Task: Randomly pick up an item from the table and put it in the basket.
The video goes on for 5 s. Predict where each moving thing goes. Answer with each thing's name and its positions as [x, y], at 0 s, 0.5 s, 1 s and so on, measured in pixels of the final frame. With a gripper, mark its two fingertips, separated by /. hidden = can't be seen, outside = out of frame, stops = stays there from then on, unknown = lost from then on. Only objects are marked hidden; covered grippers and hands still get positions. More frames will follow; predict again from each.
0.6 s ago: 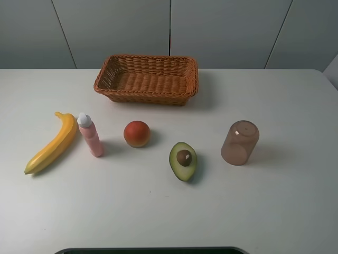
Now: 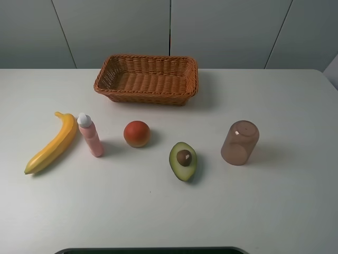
halved avocado with pit: [183, 161] [183, 161] [183, 161] [183, 161] [183, 161] [183, 161] [183, 161] [183, 161] [183, 162] [182, 163] [178, 135]
black robot gripper: outside outside outside outside outside [171, 110]/[213, 94] [156, 147]/[197, 131] [159, 163]/[198, 147] [164, 169]/[199, 155] [168, 170]/[194, 159] [164, 141]/[190, 130]

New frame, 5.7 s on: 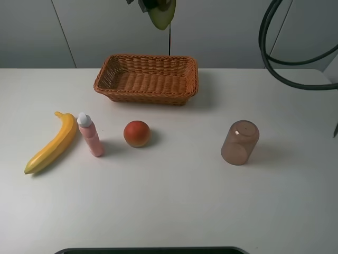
halved avocado with pit: [161, 10] [154, 53] [151, 71] [148, 74] [145, 78] [148, 79] stops
black robot gripper: [145, 12]/[172, 2] [142, 56]/[164, 48] [140, 75]/[161, 67] [139, 63]/[164, 51] [138, 51]/[167, 35] outside outside outside outside outside outside

